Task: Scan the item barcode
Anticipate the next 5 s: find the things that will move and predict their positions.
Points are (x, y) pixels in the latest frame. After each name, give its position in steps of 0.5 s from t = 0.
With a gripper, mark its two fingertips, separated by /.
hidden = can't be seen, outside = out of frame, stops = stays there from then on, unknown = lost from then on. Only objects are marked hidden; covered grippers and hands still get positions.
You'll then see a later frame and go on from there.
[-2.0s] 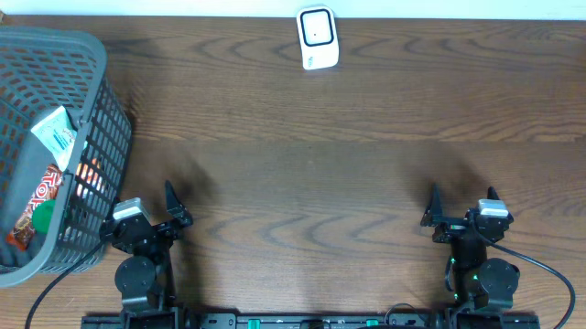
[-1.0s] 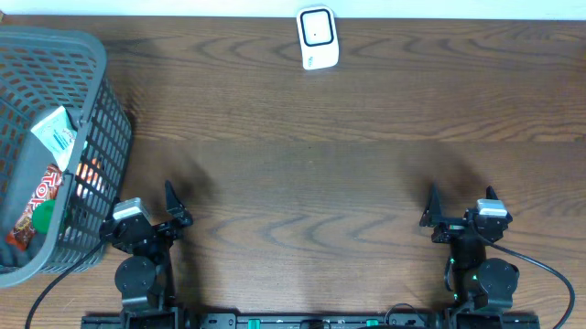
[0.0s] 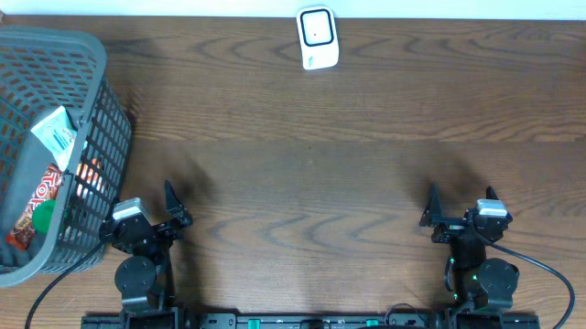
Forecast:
robot's left gripper: (121, 198)/(168, 183) (134, 193)/(181, 184) (176, 179)/(223, 193) (204, 162)/(242, 182) (218, 124)/(248, 154) (45, 33)/(75, 24) outside outside/(11, 129) (21, 203)/(52, 162) (21, 222)/(59, 182) (28, 231)/(62, 191)

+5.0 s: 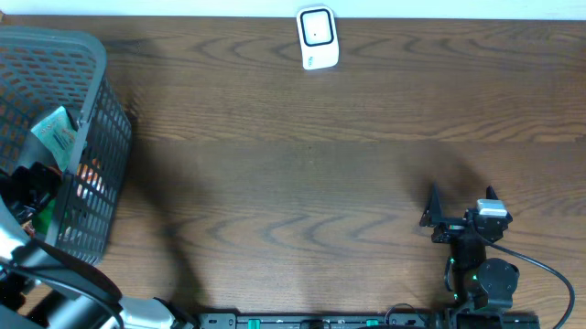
white jar with green lid: (49, 217) (49, 217) (49, 217) hidden hidden (30, 195) (22, 120) (122, 129) (223, 137) (301, 144) (293, 145)
robot's left gripper: (28, 231)/(62, 191) (25, 241)/(56, 200) (32, 242)/(62, 201) (52, 245)/(79, 206) (62, 242)/(80, 215) (22, 213)/(41, 183) outside/(10, 65) (150, 56)/(171, 38) (264, 110)/(292, 103) (295, 153)/(321, 152) (286, 162)/(312, 163)

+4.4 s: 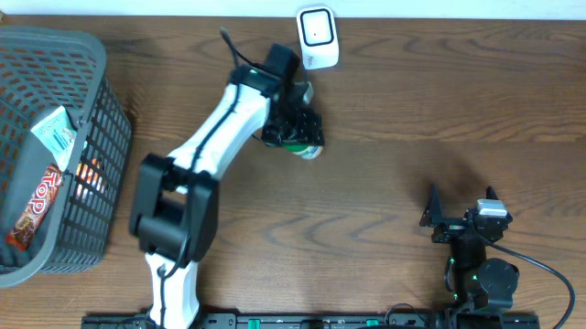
white jar with green lid: (303, 143) (295, 145) (287, 147) (281, 147) (287, 144) (291, 141) stops
robot's left gripper: (295, 145)/(321, 145) (292, 161)/(317, 162) (267, 154)/(294, 160) (269, 155)/(297, 144) (284, 165)/(310, 137) (281, 143)/(316, 115) (74, 82)/(115, 39) outside (38, 183)/(50, 135) (65, 195)/(71, 152) (80, 194)/(85, 154)

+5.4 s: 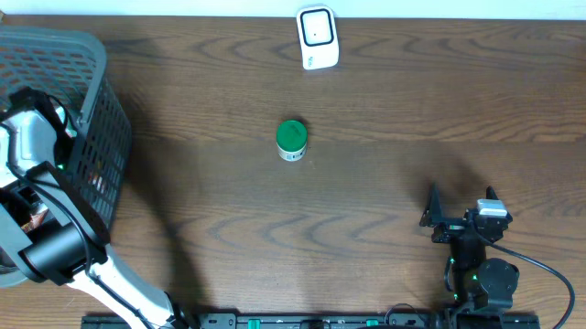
small orange packet: (91, 175) hidden hidden (103, 111) (253, 123) hidden hidden (332, 174) stops
robot's left gripper: (89, 203)/(92, 165) (92, 200)/(94, 175) (51, 183)/(51, 153) (69, 134)/(70, 97) (256, 121)/(279, 99) (332, 172)/(359, 167) (313, 171)/(350, 173) (294, 99)/(348, 106) outside/(40, 88) outside/(24, 104) (9, 154)/(49, 121)

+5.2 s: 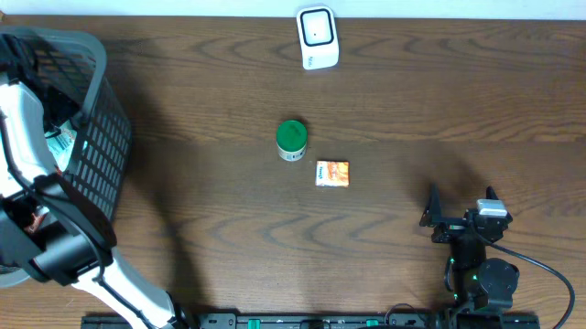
pale teal pouch: (57, 136) (57, 136) (47, 131) (22, 117) (117, 79) (320, 106) (357, 147) (375, 163) (371, 163) stops
robot's left gripper: (24, 148)/(61, 117) (46, 153)/(80, 126) (67, 145)/(70, 143) (14, 126)/(17, 122) (141, 94)/(145, 91) (321, 122)/(325, 122) (355, 164)/(359, 165) (352, 162)/(390, 175) (371, 163)/(373, 164) (372, 158)/(374, 159) (369, 162)/(371, 163)

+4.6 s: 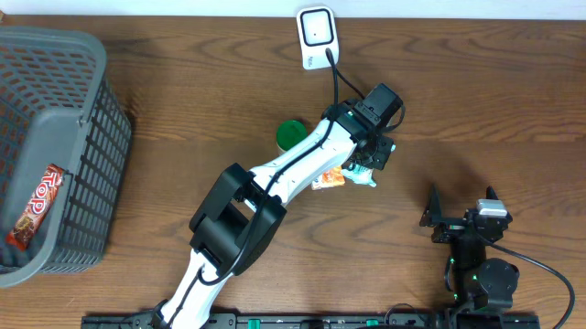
robot's left gripper: (372, 157)/(374, 158) (369, 162)/(371, 163) (361, 148)/(363, 149) (365, 166)/(367, 166) (364, 170)/(365, 170) (363, 152)/(364, 152) (366, 173)/(368, 173) (375, 159)/(376, 159) (366, 157)/(368, 157) (360, 163)/(362, 163) (365, 138)/(369, 139)

